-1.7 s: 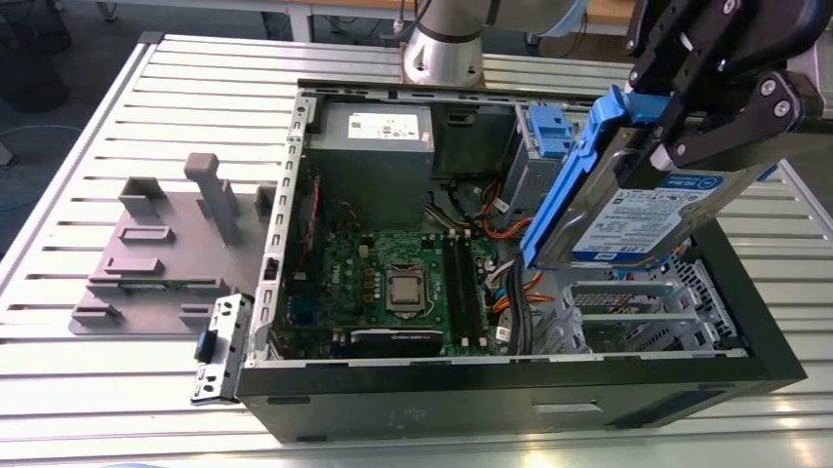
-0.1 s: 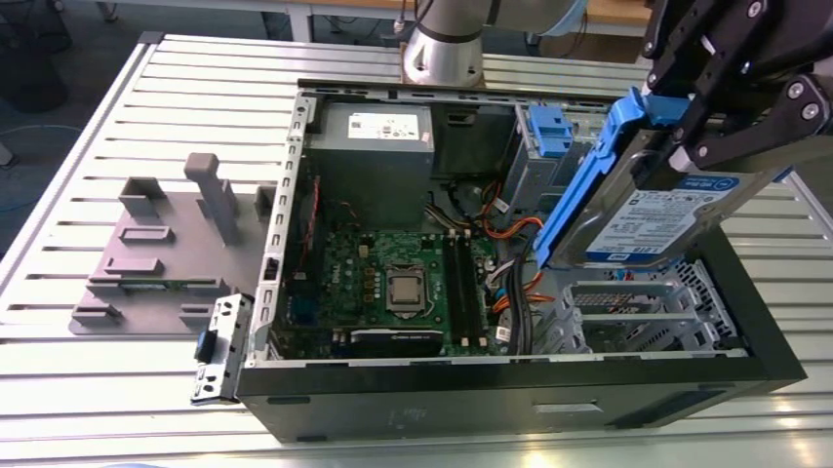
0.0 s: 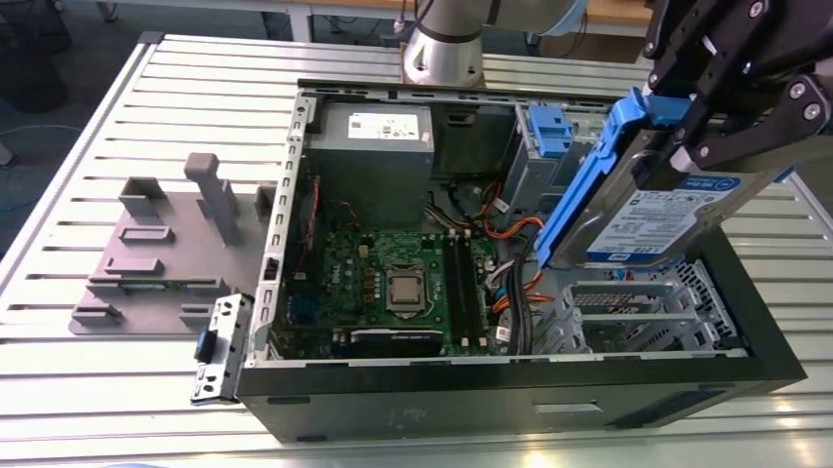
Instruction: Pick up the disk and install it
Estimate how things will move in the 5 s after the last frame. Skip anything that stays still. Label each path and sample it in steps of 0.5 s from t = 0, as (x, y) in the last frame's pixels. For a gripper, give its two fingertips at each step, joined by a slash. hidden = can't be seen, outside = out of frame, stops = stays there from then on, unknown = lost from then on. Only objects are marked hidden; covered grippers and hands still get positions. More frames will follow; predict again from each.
hard disk in blue caddy: (669, 191) (674, 191) (678, 192) (682, 192) (686, 193) (690, 193) (693, 193) (697, 194) (701, 194) (704, 195) (708, 195)
gripper: (638, 145)/(652, 180) (644, 146)/(657, 181) (648, 146)/(663, 181) (653, 147)/(667, 182) (657, 147)/(672, 182) (662, 148)/(676, 183) (667, 148)/(682, 183) (671, 149)/(686, 183) (674, 149)/(689, 184) stops

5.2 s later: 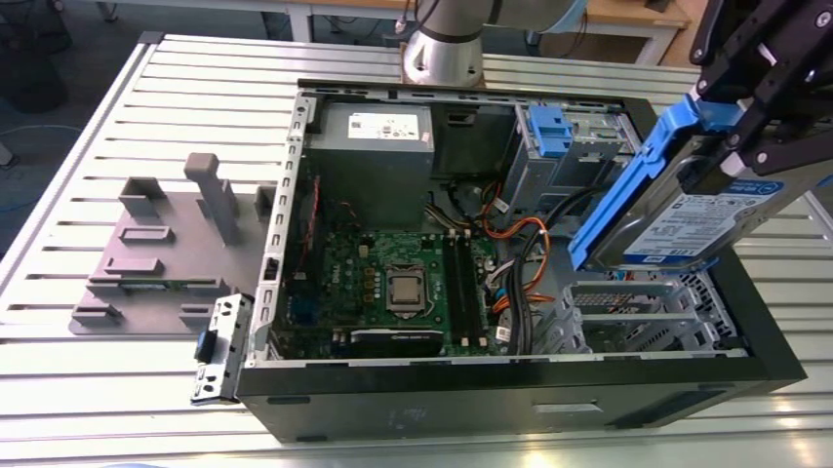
hard disk in blue caddy: (709, 195) (713, 195) (716, 195) (719, 196) (721, 196) (724, 196) (728, 198) (728, 209) (729, 219) (729, 227) (722, 234)
gripper: (681, 150)/(697, 184) (684, 150)/(700, 184) (687, 150)/(704, 185) (690, 150)/(707, 185) (694, 150)/(710, 185) (698, 151)/(715, 185) (700, 153)/(717, 187) (701, 163)/(718, 199) (702, 178)/(719, 214) (702, 184)/(718, 220) (694, 194)/(710, 229)

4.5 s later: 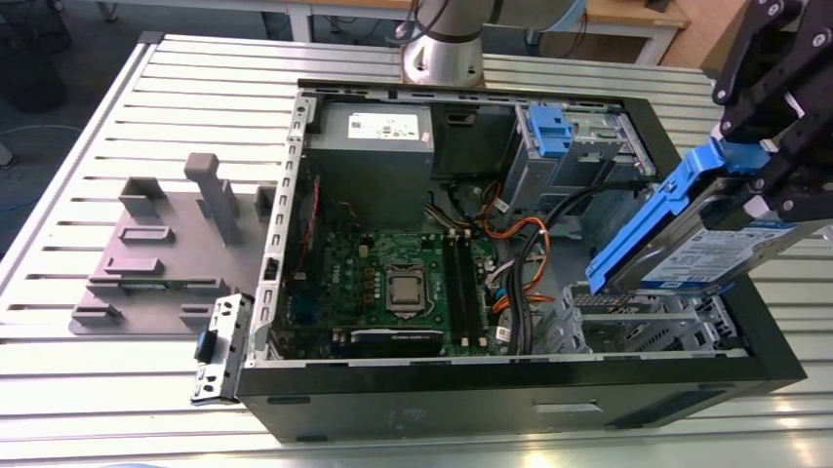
hard disk in blue caddy: (729, 227) (722, 234) (714, 240) (707, 246) (705, 247) (703, 248) (701, 251) (698, 254) (694, 258) (689, 263) (684, 266)
gripper: (702, 184)/(718, 220) (694, 194)/(710, 229) (686, 202)/(701, 237) (680, 206)/(694, 240) (679, 204)/(693, 237) (678, 206)/(691, 239) (678, 211)/(692, 244) (677, 216)/(690, 249) (671, 222)/(684, 254) (664, 229)/(677, 262) (659, 235)/(671, 267)

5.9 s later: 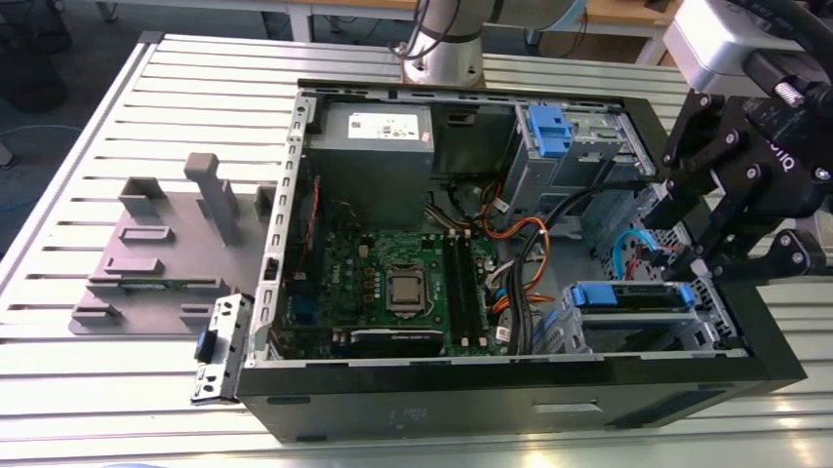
gripper: (658, 231)/(673, 271) (657, 227)/(675, 274) (660, 238)/(669, 264) (663, 249)/(665, 253) (664, 251)/(664, 252) (664, 253)/(664, 253) (666, 257)/(666, 258) (668, 263)/(669, 264) (676, 268)/(677, 269) stops

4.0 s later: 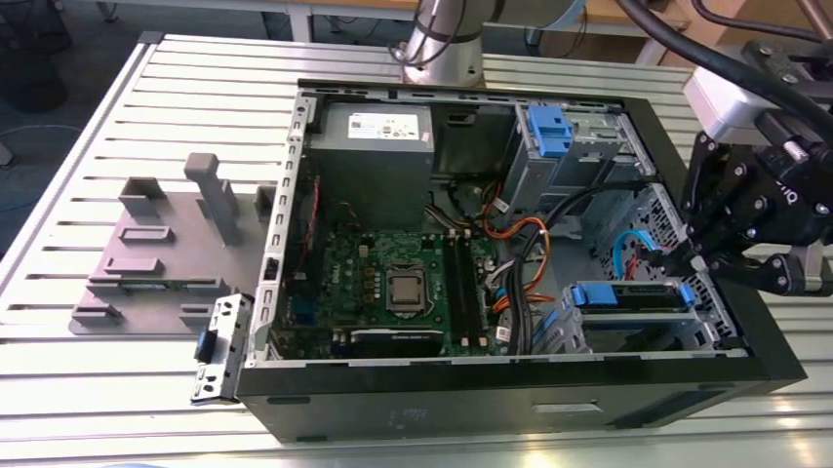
gripper: (676, 268)/(677, 269) (682, 270)/(682, 270) (682, 270)/(682, 271) (681, 270)/(682, 271) (680, 267)/(683, 274) (676, 257)/(687, 284) (675, 253)/(689, 288) (676, 253)/(690, 288) (679, 253)/(693, 288) (684, 253)/(699, 288) (689, 253)/(704, 288)

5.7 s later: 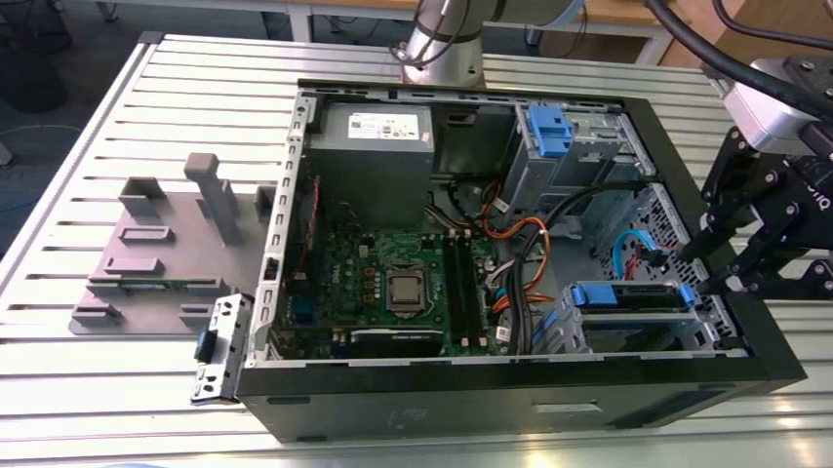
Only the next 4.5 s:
gripper: (695, 253)/(710, 288) (699, 254)/(714, 288) (702, 254)/(717, 288) (705, 254)/(720, 288) (709, 254)/(724, 288) (712, 254)/(727, 288) (715, 254)/(731, 288) (718, 254)/(734, 288) stops

